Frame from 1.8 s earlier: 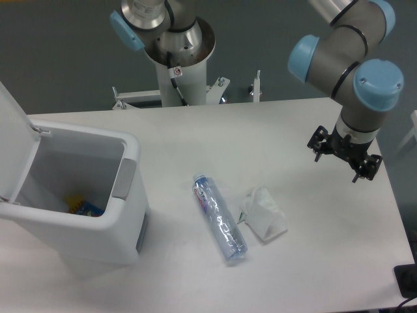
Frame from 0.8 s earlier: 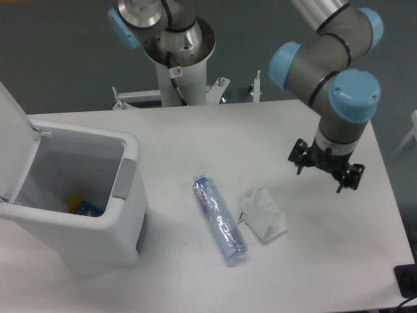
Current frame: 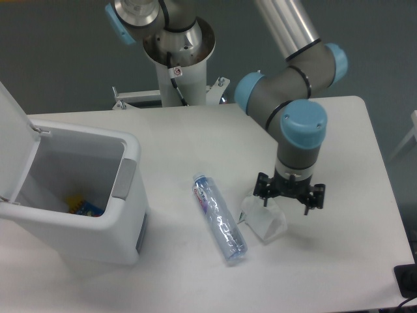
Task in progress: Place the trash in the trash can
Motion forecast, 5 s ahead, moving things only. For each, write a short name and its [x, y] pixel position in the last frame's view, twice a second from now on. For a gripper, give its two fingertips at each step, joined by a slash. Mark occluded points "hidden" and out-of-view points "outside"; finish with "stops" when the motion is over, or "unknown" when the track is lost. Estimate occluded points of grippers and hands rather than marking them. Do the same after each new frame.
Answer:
white crumpled wrapper: [263, 215] [264, 215] [272, 222] [280, 229] [286, 235] [273, 237] [206, 217] [132, 195] [100, 197] [92, 202] [92, 202]
gripper: [305, 211]/[268, 204] [286, 212]/[251, 203] [274, 214]/[257, 210] [272, 213]/[266, 212] [279, 221]/[273, 220] [267, 220]/[262, 219] [211, 202]/[204, 200] [119, 173]/[111, 170] [85, 170]/[62, 161] [131, 177]/[86, 160] [233, 206]/[188, 196]

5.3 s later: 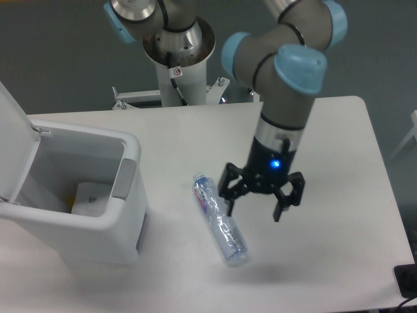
clear plastic bottle: [220, 218] [220, 218] [220, 218] [219, 218] [220, 218] [224, 219] [226, 220] [232, 224] [235, 226] [226, 220] [182, 198]
gripper: [271, 217]/[228, 211] [273, 228]/[234, 225] [255, 235]/[218, 235] [251, 239]/[216, 242] [247, 243]/[212, 245] [238, 245]/[221, 246] [238, 247]/[223, 248] [248, 254]/[231, 255] [253, 251]/[234, 252] [250, 243]/[227, 240] [207, 211]/[180, 202]

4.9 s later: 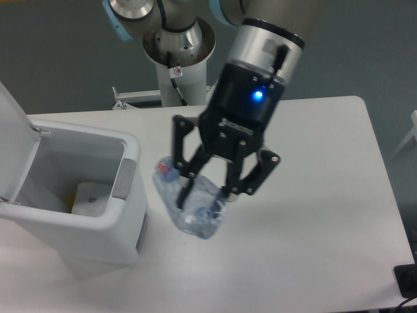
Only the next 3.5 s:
white crumpled wrapper: [92, 202] [92, 202] hidden hidden [94, 211] stops
clear plastic bottle: [190, 199] [126, 197] [83, 201] [83, 200] [96, 196] stops
gripper: [215, 213]/[187, 205] [127, 210]/[98, 198] [81, 217]/[44, 200] [109, 226]/[51, 201] [268, 222]/[221, 214] [315, 223]/[271, 220] [349, 201]/[309, 192] [354, 195]/[316, 181]

